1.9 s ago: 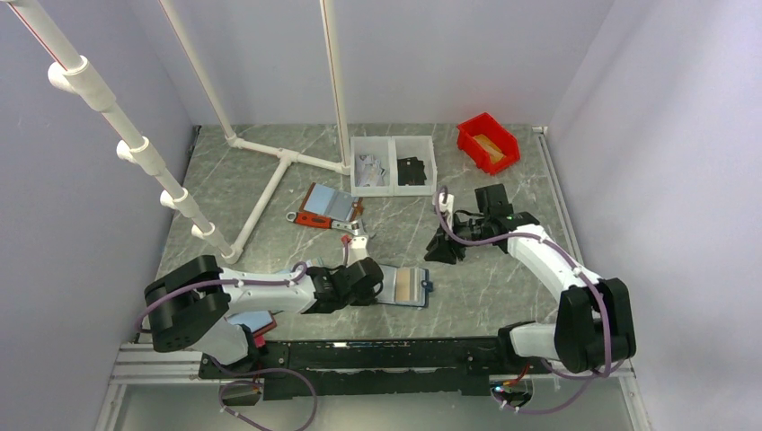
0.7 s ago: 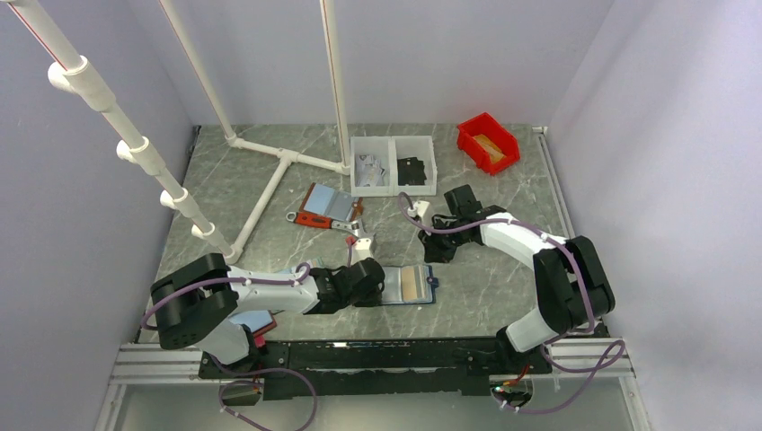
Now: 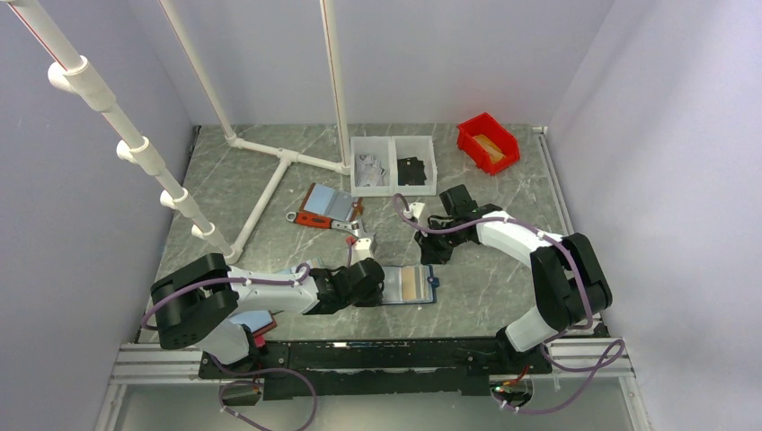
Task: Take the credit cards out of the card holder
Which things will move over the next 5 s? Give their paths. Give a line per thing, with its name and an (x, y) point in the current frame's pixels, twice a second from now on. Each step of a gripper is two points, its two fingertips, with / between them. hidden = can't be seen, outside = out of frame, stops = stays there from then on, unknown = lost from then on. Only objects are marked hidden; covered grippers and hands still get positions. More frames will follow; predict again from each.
robot's right gripper: (421, 263)/(422, 262) (418, 266)/(418, 265) (411, 271)/(411, 270) (401, 282)/(401, 281) stops

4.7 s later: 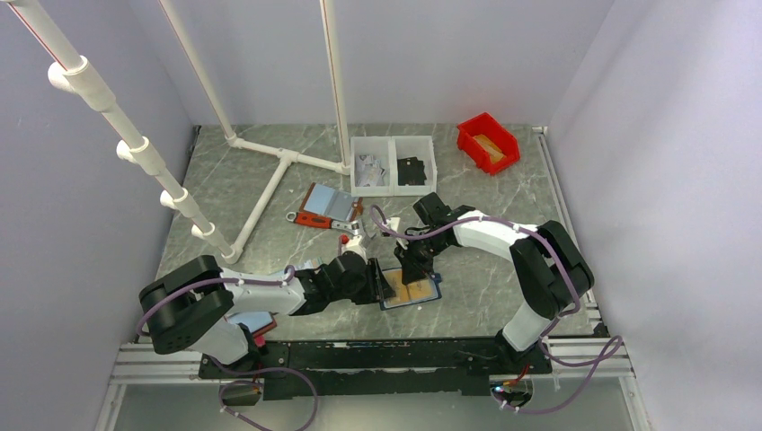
blue card holder: (408, 287) (408, 287) (408, 287) (408, 287) (407, 287) (402, 284) (402, 274) (401, 268) stops
orange credit card: (396, 287) (396, 287) (396, 287) (396, 287) (396, 287) (391, 284) (393, 276) (394, 270) stops
robot's left gripper: (383, 294)/(395, 293) (383, 294)/(395, 292) (382, 294)/(394, 290) (384, 293)/(393, 290) (389, 289)/(391, 288) (386, 286)/(386, 286) (394, 280)/(394, 280) (393, 273)/(393, 273) stops
robot's right gripper: (403, 282)/(403, 280) (403, 282)/(403, 280) (403, 282)/(404, 280) (403, 283)/(404, 280) (403, 283)/(404, 280) (402, 277)/(403, 272) (402, 276)/(403, 269) (406, 268)/(407, 261) (404, 269)/(404, 262) (405, 264)/(405, 260) (404, 260)/(404, 260)

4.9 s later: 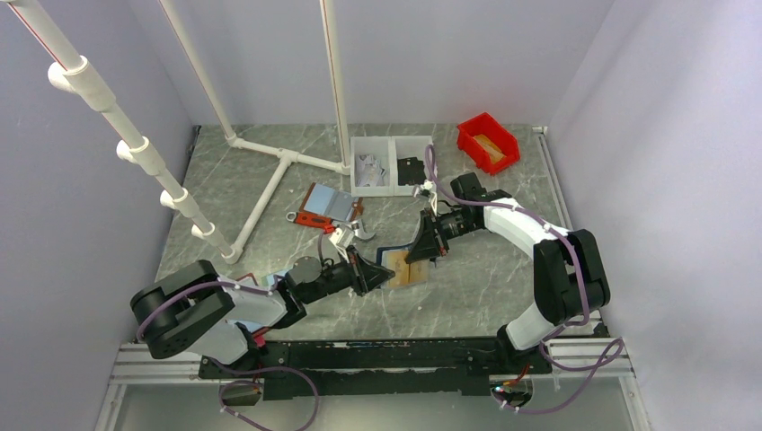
blue card holder: (404, 265) (402, 265) (400, 266) (399, 267) (396, 267) (392, 267) (388, 268) (384, 272) (375, 279) (374, 283) (374, 288)
orange credit card: (399, 269) (398, 270) (398, 271) (396, 271) (395, 271) (397, 270) (400, 271) (402, 271) (404, 271) (410, 263) (431, 231)
robot's left gripper: (394, 272)/(394, 273) (391, 268)/(393, 270) (388, 268)/(388, 268) (386, 268)/(386, 268) (384, 267)/(384, 267) (381, 266)/(381, 266) (376, 268)/(376, 268) (374, 269)/(374, 269) (369, 275)/(369, 275) (371, 278)/(371, 278) (370, 282)/(370, 282)
robot's right gripper: (405, 260)/(405, 260) (404, 261)/(404, 261) (404, 263)/(404, 263) (404, 264)/(404, 264) (404, 264)/(404, 264) (405, 263)/(405, 263) (409, 263)/(409, 262) (410, 262)/(410, 262) (410, 262)/(410, 262) (417, 257)/(417, 257) (433, 234)/(433, 234)

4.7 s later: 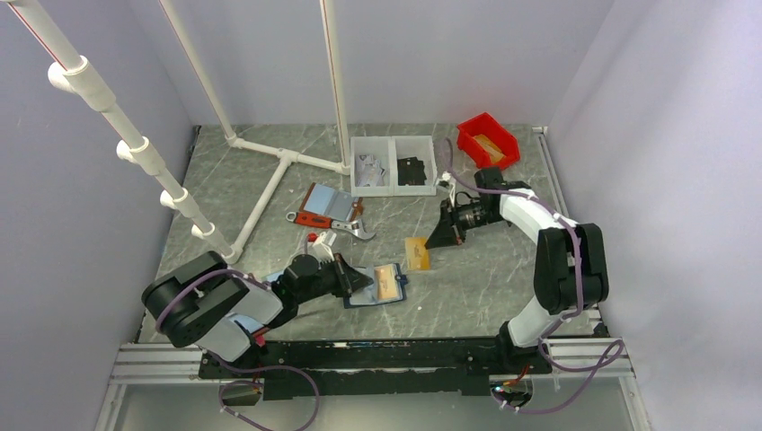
orange credit card: (417, 254) (444, 209) (477, 162) (499, 132) (494, 139) (490, 145) stops
robot's left gripper: (372, 280)/(372, 280) (365, 288)/(365, 288) (362, 292)/(362, 292) (361, 294)/(361, 294) (364, 292)/(364, 292) (363, 290)/(363, 290) (365, 290)/(365, 290) (361, 287)/(361, 287) (356, 286)/(356, 286) (361, 288)/(361, 288) (371, 282)/(371, 282)
robot's right gripper: (425, 245)/(425, 245) (448, 206)/(448, 205) (485, 158)/(485, 158) (507, 130)/(507, 130) (501, 134)/(501, 134) (494, 140)/(508, 139) (477, 162)/(491, 153) (450, 235)/(457, 221) (430, 245)/(434, 229) (422, 256)/(424, 238) (420, 261)/(421, 243)

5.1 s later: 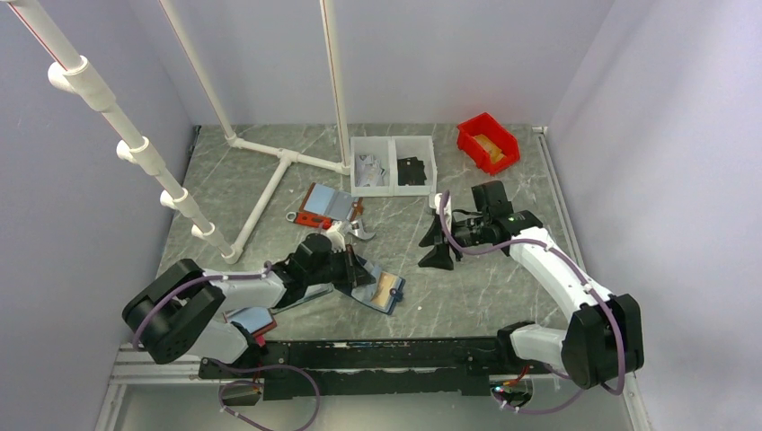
robot's left gripper: (375, 280)/(375, 280) (385, 275)/(385, 275) (376, 270)/(377, 269) (349, 278)/(354, 277) (334, 274)/(351, 272) (357, 270)/(369, 271) (373, 272)/(382, 274) (379, 275)/(387, 276) (379, 276)/(388, 277) stops
robot's right gripper: (418, 264)/(419, 246) (412, 279)/(410, 262) (407, 290)/(404, 275) (405, 293)/(402, 278) (403, 291)/(402, 279) (400, 284)/(400, 278) (401, 280)/(401, 277) stops

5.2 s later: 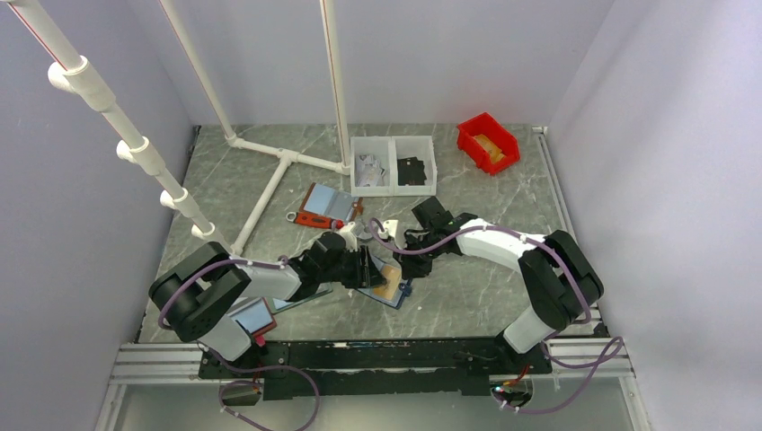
blue card holder: (381, 279) (381, 280) (381, 280) (380, 280) (379, 278) (376, 274) (374, 271) (373, 268) stops
robot's left gripper: (375, 280)/(385, 280) (376, 280)/(382, 279) (377, 279)/(382, 278) (379, 278)/(379, 278) (378, 278)/(378, 278) (375, 274)/(375, 274) (375, 273)/(375, 273) (373, 270)/(373, 270) (373, 266)/(373, 266) (375, 265)/(375, 265) (379, 269)/(379, 269)
robot's right gripper: (403, 277)/(403, 275) (401, 277)/(402, 275) (399, 276)/(399, 275) (399, 276)/(399, 275) (397, 279)/(398, 273) (398, 269)/(401, 256) stops

